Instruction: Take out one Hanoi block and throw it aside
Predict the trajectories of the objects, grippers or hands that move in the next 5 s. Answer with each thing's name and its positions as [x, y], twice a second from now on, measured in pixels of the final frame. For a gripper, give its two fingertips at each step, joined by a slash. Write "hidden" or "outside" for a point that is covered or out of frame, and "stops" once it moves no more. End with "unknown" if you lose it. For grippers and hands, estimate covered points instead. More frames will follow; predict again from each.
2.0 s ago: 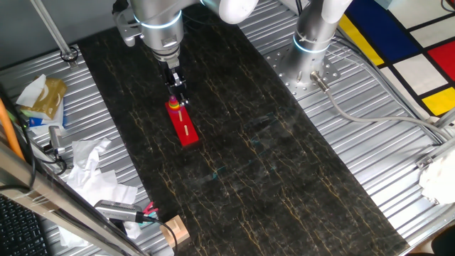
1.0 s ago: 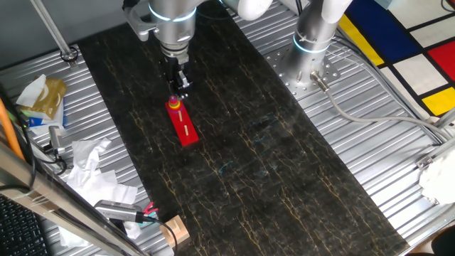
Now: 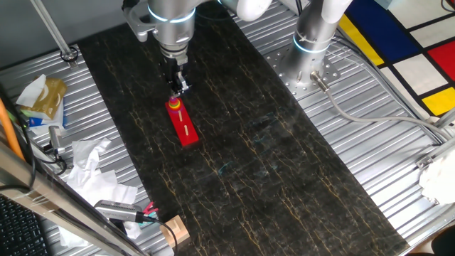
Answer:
gripper: [175, 95]/[175, 95] [175, 95]/[175, 94] [176, 97]/[170, 90] [173, 95]/[166, 86] [168, 93]/[163, 86] [166, 91]/[163, 87] [167, 94]/[161, 86] [165, 93]/[162, 89] [167, 94]/[164, 90] stops

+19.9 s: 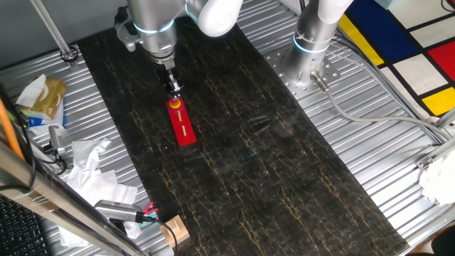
small purple Hanoi ring: [174, 97] [174, 95] [170, 96] [163, 98] [155, 101] [148, 105] [143, 108] [140, 110] [139, 112] stops
gripper: [174, 98]/[172, 95] [173, 97]/[171, 94] [170, 97]/[168, 94] [165, 98]/[163, 95] [156, 100]/[154, 97] [148, 103]/[146, 100] [143, 107]/[141, 103] [140, 110]/[138, 106] [139, 112]/[137, 109] stops

